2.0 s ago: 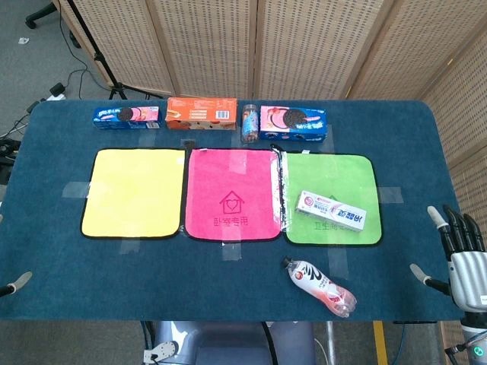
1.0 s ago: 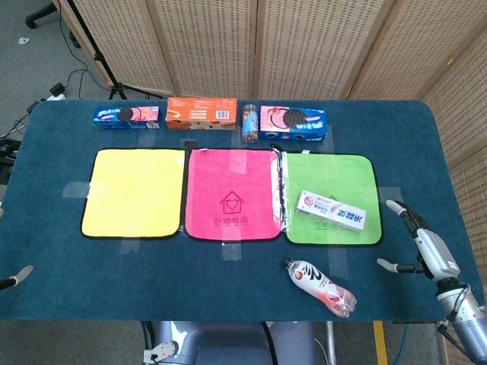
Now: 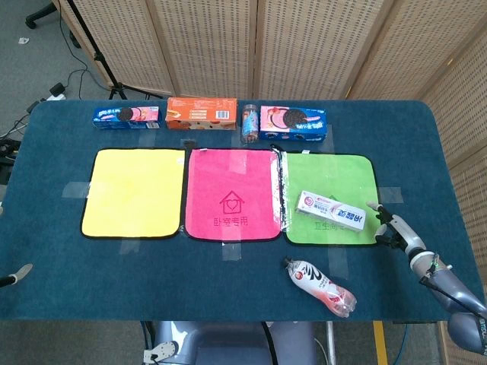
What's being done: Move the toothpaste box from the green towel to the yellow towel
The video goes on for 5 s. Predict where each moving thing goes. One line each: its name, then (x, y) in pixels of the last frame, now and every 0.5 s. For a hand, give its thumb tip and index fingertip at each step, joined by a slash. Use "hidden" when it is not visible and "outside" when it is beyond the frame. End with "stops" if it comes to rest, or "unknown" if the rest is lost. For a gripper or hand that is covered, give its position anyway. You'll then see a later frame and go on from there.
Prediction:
white toothpaste box: (331, 211) (331, 211) (310, 207) (276, 200) (250, 195) (238, 190) stops
left robot hand: (31, 265)/(2, 208) (30, 265)/(1, 209) (30, 265)/(0, 208) (28, 263)/(0, 206) (30, 260)/(1, 204) (34, 259)/(6, 202) (89, 225)/(92, 167) (170, 211)/(196, 170) (226, 204)/(247, 187) (261, 206)/(280, 199) (274, 211)/(289, 205)
right robot hand: (384, 226)/(368, 204) (385, 232)/(368, 211) (359, 227)/(341, 208) (322, 221)/(306, 202) (295, 212)/(280, 193) (285, 197)/(272, 179) (353, 186)/(371, 125) (409, 242)/(435, 187) (410, 251)/(431, 194) (419, 249)/(444, 192) (425, 247)/(452, 190)

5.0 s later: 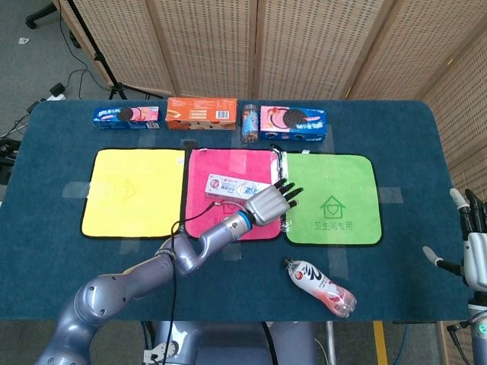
white toothpaste box: (238, 190) (238, 190) (226, 186) (199, 177) (178, 171) (168, 168) (164, 167) (164, 167) (163, 167) (156, 168) (152, 171)
left robot hand: (274, 211)/(289, 205) (269, 207)/(283, 202) (248, 202)/(260, 197) (216, 198)/(228, 190) (184, 197)/(197, 187) (156, 200)/(172, 187) (144, 177)/(164, 157) (179, 162)/(189, 137) (188, 163)/(200, 145) (172, 167)/(181, 158) (153, 176)/(164, 165)

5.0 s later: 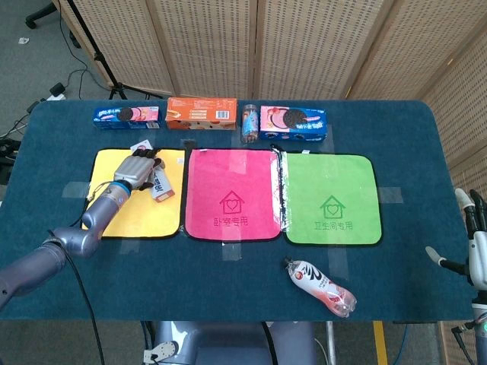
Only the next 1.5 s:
white toothpaste box: (152, 171) (142, 181) (137, 186) (135, 189)
left robot hand: (153, 176)/(164, 165) (143, 189)/(155, 179) (132, 187)/(141, 173) (112, 195)/(108, 155)

